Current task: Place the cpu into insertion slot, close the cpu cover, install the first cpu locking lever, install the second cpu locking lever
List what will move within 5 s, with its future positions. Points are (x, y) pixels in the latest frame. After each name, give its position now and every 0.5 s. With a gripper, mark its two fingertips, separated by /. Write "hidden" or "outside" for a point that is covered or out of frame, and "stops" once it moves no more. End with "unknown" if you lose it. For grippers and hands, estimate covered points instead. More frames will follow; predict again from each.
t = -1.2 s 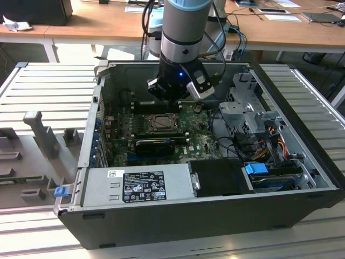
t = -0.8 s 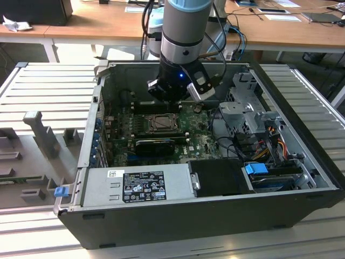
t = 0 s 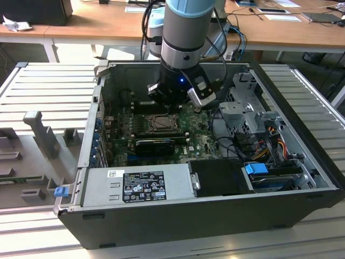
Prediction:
metal cpu locking lever: (172, 124) (172, 124) (172, 124) (171, 124) (170, 125) (168, 127) (166, 128) (164, 129) (163, 130) stops
gripper: (171, 112)/(171, 112) (171, 116)/(170, 116) (171, 118)/(170, 118) (170, 119)/(170, 119) (169, 122)/(169, 122) (167, 124)/(167, 124) (161, 126)/(161, 126) (157, 128)/(156, 128) (153, 131)/(153, 131) (150, 131)/(149, 131) (149, 132)/(149, 132)

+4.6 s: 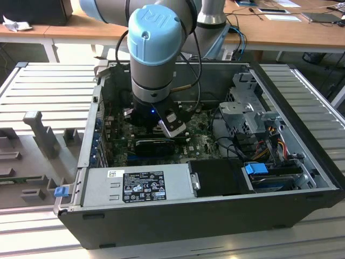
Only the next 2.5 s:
gripper: (149, 131)/(149, 131) (149, 132)/(149, 132) (149, 132)/(149, 132) (148, 131)/(147, 131) (147, 126)/(147, 126) (147, 123)/(147, 123)

